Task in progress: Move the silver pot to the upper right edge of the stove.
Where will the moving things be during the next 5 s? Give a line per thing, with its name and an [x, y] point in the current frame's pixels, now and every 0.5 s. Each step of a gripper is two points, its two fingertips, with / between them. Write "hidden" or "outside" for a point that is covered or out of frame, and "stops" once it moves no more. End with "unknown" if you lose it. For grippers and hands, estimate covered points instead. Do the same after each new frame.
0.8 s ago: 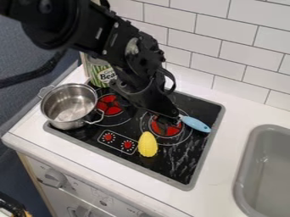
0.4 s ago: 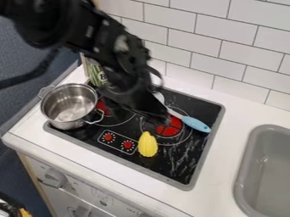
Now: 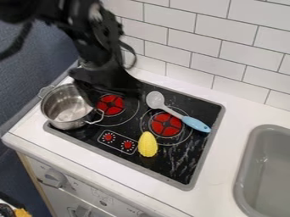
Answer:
silver pot: [70, 106] [70, 106] [70, 106] [70, 106] [71, 107] [74, 107] [108, 103] [150, 97] [191, 92] [219, 98] [228, 107]
black robot gripper: [93, 107]/[131, 113] [44, 107]/[84, 104] [21, 111]/[59, 106] [26, 120]/[61, 111] [34, 125]/[61, 116] [47, 125]/[57, 121] [81, 119]/[88, 115] [120, 110]/[127, 107] [159, 102]/[166, 100] [187, 105]/[194, 103] [196, 113]/[204, 111]

